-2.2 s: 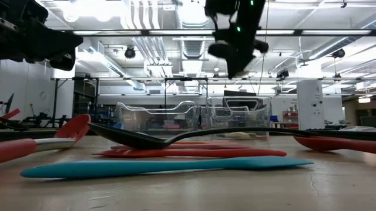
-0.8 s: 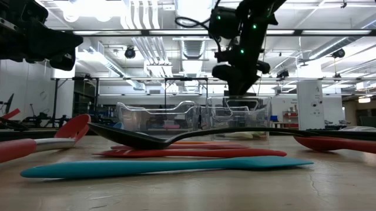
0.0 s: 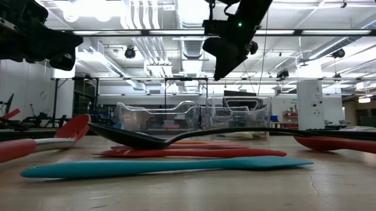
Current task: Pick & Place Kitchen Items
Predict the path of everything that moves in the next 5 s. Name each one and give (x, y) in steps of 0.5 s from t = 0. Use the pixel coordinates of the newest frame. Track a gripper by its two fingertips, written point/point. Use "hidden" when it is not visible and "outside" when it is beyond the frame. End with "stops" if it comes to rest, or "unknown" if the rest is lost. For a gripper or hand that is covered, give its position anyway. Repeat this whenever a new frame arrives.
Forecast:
red slotted spoon: (355, 144) (355, 144) (355, 144) (355, 144) (355, 144) (351, 140) (326, 119) (302, 97) (272, 77) (220, 60) (169, 42)
robot's right gripper: (216, 79)/(220, 78) (216, 54)/(216, 54) (267, 60)/(268, 61) (320, 96)/(326, 98) (334, 129)/(342, 124) (353, 163)/(361, 158) (343, 156)/(345, 155) (326, 134)/(327, 134) (224, 71)/(226, 73) (182, 48)/(184, 50) (159, 37)/(160, 37)

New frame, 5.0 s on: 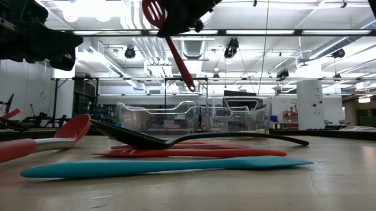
red slotted spoon: (169, 42) (166, 66) (163, 90) (160, 114) (158, 119) stops
robot's right gripper: (159, 37)/(160, 37) (160, 77)/(161, 77) (163, 105)/(164, 104) (160, 103)/(162, 99) (160, 91)/(164, 86) (149, 68)/(155, 66) (150, 69)/(156, 68) (168, 78)/(173, 75) (173, 84)/(177, 82) (194, 99)/(195, 96) (204, 99)/(204, 99)

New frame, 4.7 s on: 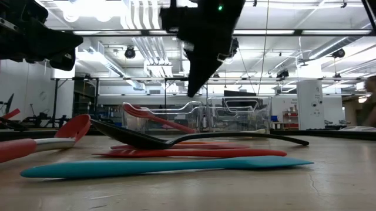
black slotted spoon: (194, 137) (194, 137) (194, 137) (195, 137) (206, 133) (210, 129) (206, 125) (207, 137) (207, 137) (205, 137) (197, 120)
robot's right gripper: (191, 95)/(192, 94) (218, 105)/(217, 104) (226, 118)/(221, 115) (237, 144)/(231, 136) (235, 145)/(232, 140) (231, 139)/(229, 137) (217, 121)/(216, 120) (208, 110)/(208, 110) (216, 146)/(216, 141) (217, 147)/(216, 143) (212, 134)/(211, 132)

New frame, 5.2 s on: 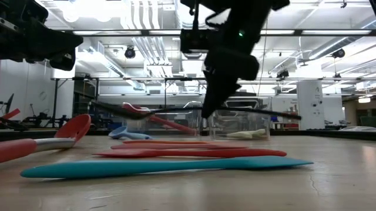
black slotted spoon: (193, 110) (177, 80) (152, 59) (147, 110) (151, 111) stops
light blue slotted spoon: (129, 135) (129, 135) (129, 135) (129, 135) (129, 135) (129, 135) (129, 135) (129, 135) (129, 135) (130, 128) (130, 111)
robot's right gripper: (204, 117)/(204, 115) (188, 85)/(189, 83) (162, 68)/(163, 67) (164, 91)/(164, 90) (164, 88)/(164, 88) (155, 80)/(155, 80) (131, 76)/(136, 78) (126, 116)/(138, 118) (127, 130)/(138, 130) (129, 137)/(139, 136) (130, 142)/(134, 142)

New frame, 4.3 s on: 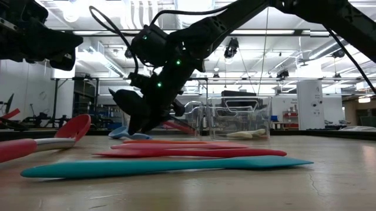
black slotted spoon: (151, 111) (151, 111) (151, 111) (151, 111) (151, 111) (159, 117) stops
light blue slotted spoon: (129, 135) (130, 118) (131, 100) (132, 83) (154, 96) (159, 114) (169, 119) stops
robot's right gripper: (131, 133)/(142, 132) (128, 142)/(136, 141) (133, 135)/(136, 134) (149, 90)/(151, 89) (169, 99)/(170, 98) (169, 111)/(171, 110) (164, 105)/(169, 103) (147, 96)/(155, 96) (116, 75)/(130, 80) (107, 75)/(121, 82) (108, 83)/(124, 91)

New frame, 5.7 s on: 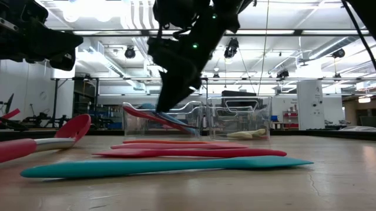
robot's left gripper: (79, 44)/(78, 43) (79, 44)/(78, 43) (79, 44)/(78, 43) (79, 44)/(78, 43) (79, 44)/(78, 43) (79, 42)/(79, 42) (83, 27)/(82, 27) (83, 65)/(80, 60) (85, 82)/(80, 81) (98, 94)/(91, 96) (95, 117)/(87, 122)
robot's right gripper: (158, 112)/(163, 112) (195, 79)/(195, 79) (234, 25)/(234, 25) (267, 22)/(267, 22) (294, 29)/(294, 29) (300, 44)/(300, 44) (299, 60)/(299, 60) stops

